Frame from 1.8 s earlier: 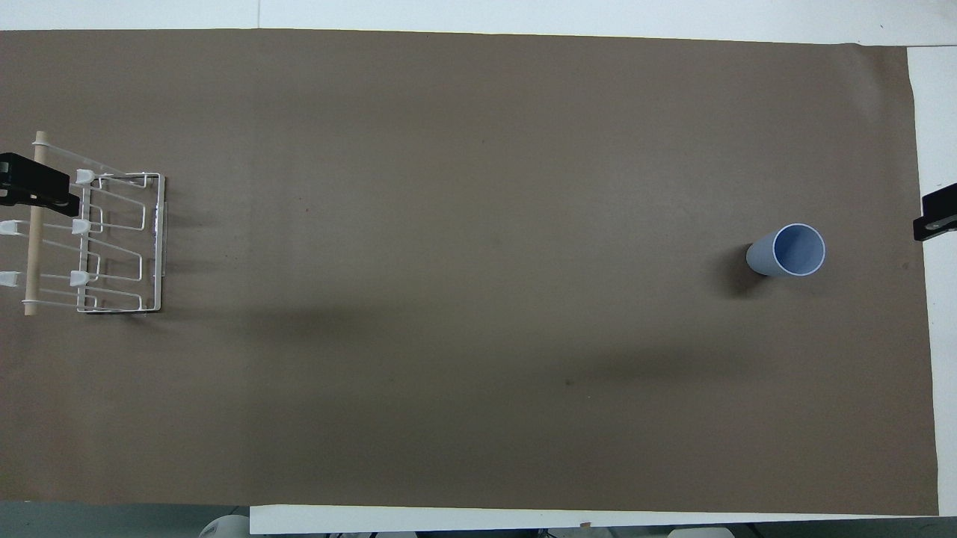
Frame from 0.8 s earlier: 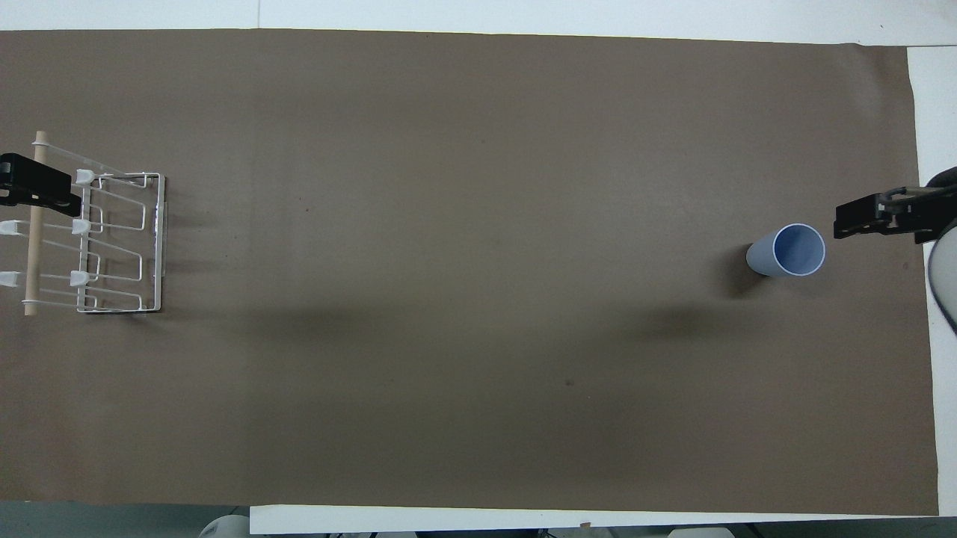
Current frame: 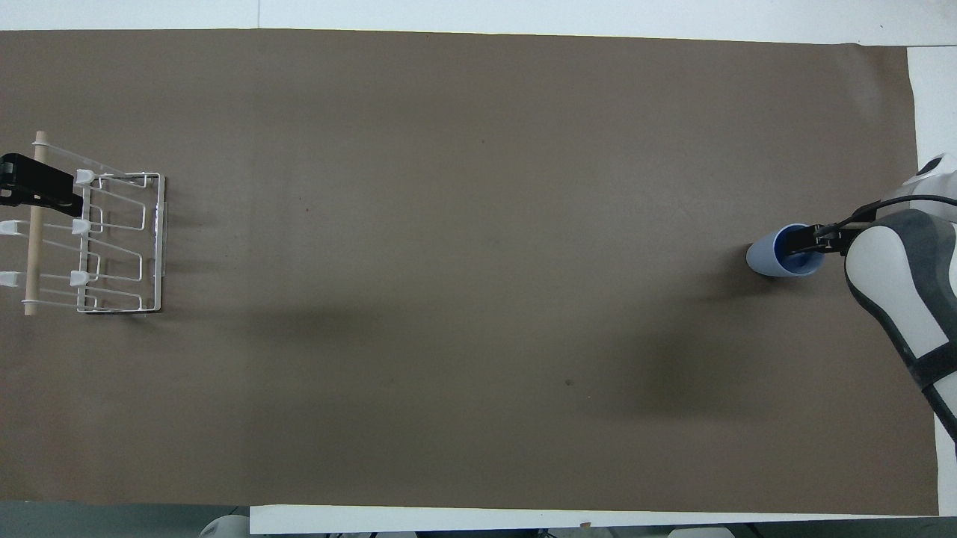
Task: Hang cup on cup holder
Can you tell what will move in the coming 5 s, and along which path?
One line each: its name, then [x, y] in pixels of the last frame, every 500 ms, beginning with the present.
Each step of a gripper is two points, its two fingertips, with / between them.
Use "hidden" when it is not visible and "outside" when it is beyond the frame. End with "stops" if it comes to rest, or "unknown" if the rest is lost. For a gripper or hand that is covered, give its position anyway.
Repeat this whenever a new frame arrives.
blue plastic cup: [787, 250] [785, 250] [773, 251] [639, 233] [496, 227] [422, 206] [410, 201] [399, 208] [400, 205] [401, 202] [383, 203]
robot's left gripper: [73, 209]/outside [73, 209]/outside [73, 209]/outside [78, 215]/outside [178, 215]/[118, 260] [262, 211]/[235, 284] [326, 189]/[322, 267] [373, 167]/[382, 243] [389, 172]/[397, 241] [395, 177]/[402, 235] [379, 175]/[384, 234]
robot's right gripper: [843, 246]/[789, 246] [813, 250]/[793, 251] [795, 249]/[792, 249] [665, 239]/[663, 239] [511, 249]/[509, 247] [443, 230]/[442, 228] [434, 227]/[433, 225] [416, 236]/[414, 234] [418, 234]/[416, 231] [422, 230]/[419, 225] [504, 218]/[477, 178]

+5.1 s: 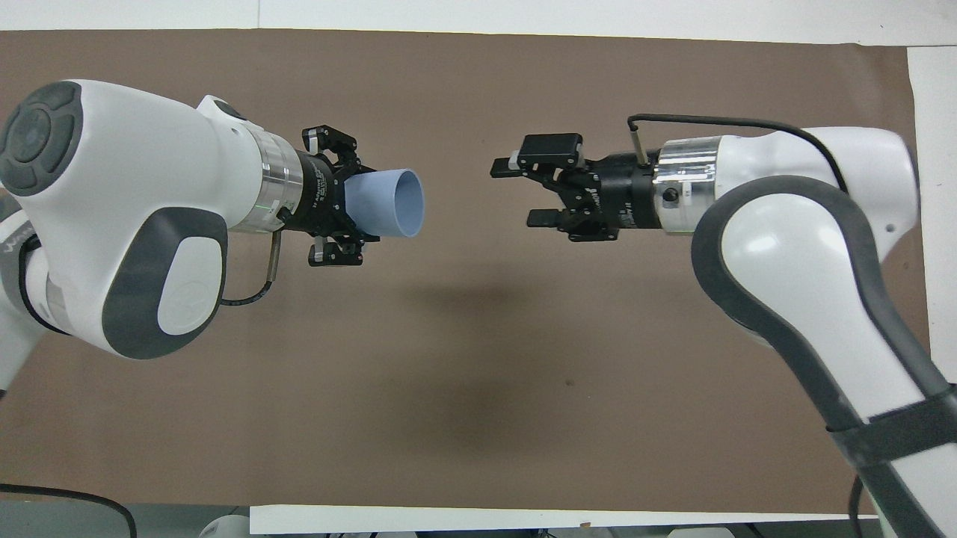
blue plastic cup: [380, 203] [193, 183] hidden hidden hidden hidden hidden hidden hidden [112, 188] [112, 188]
robot's left gripper: [365, 177]/[368, 235] [184, 158]/[183, 214] [17, 135]/[6, 192] [16, 117]/outside [41, 132]/[24, 182] [32, 129]/[15, 180] [38, 130]/[20, 179] [73, 142]/[56, 189] [55, 144]/[33, 202] [25, 119]/outside [58, 143]/outside
robot's right gripper: [532, 216]/[500, 174] [721, 201]/[668, 176] [951, 225]/[864, 204] outside/[884, 240] outside/[880, 242] outside/[875, 243] stops

